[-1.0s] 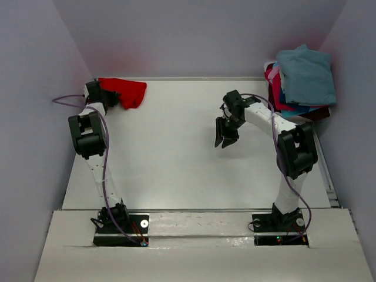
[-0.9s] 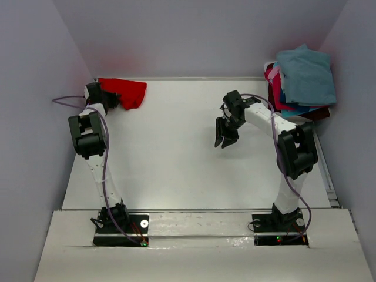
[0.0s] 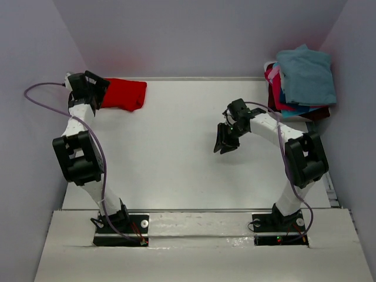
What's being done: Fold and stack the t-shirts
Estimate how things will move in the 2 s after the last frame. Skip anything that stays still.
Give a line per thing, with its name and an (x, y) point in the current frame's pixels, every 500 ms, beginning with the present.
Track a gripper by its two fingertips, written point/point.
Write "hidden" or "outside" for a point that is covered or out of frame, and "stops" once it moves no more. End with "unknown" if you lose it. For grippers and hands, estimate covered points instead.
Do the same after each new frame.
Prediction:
robot's left gripper: (103, 99)/(109, 83) (116, 101)/(123, 87) (118, 109)/(126, 96) (148, 92)/(163, 83) (173, 144)/(190, 140)
robot's right gripper: (214, 151)/(220, 153) (214, 151)/(219, 152) (213, 150)/(219, 152) (212, 136)/(228, 139) (214, 142)/(230, 147)

